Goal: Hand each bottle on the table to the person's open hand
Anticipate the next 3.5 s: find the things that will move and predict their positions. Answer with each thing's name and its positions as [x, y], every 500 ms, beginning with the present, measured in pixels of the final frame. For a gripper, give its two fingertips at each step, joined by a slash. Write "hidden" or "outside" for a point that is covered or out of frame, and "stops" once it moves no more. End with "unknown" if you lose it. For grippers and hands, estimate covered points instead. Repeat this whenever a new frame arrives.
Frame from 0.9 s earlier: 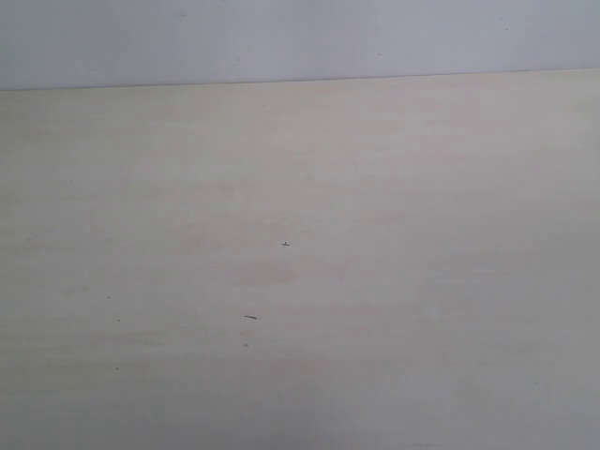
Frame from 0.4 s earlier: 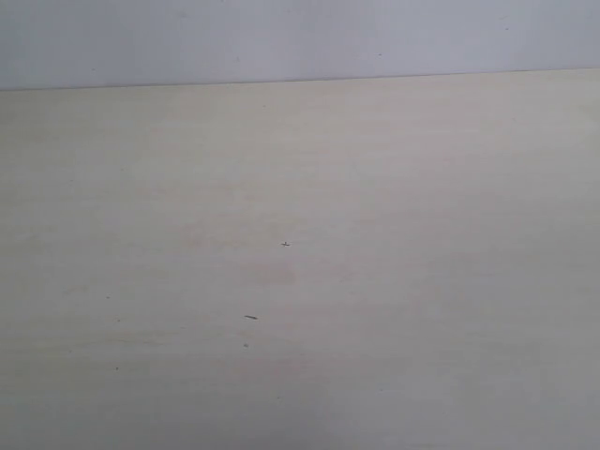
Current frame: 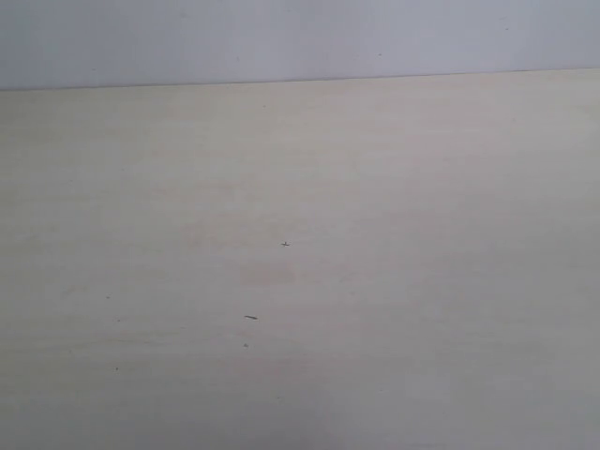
robot's right gripper: [579, 165]/[579, 165] outside outside outside stops

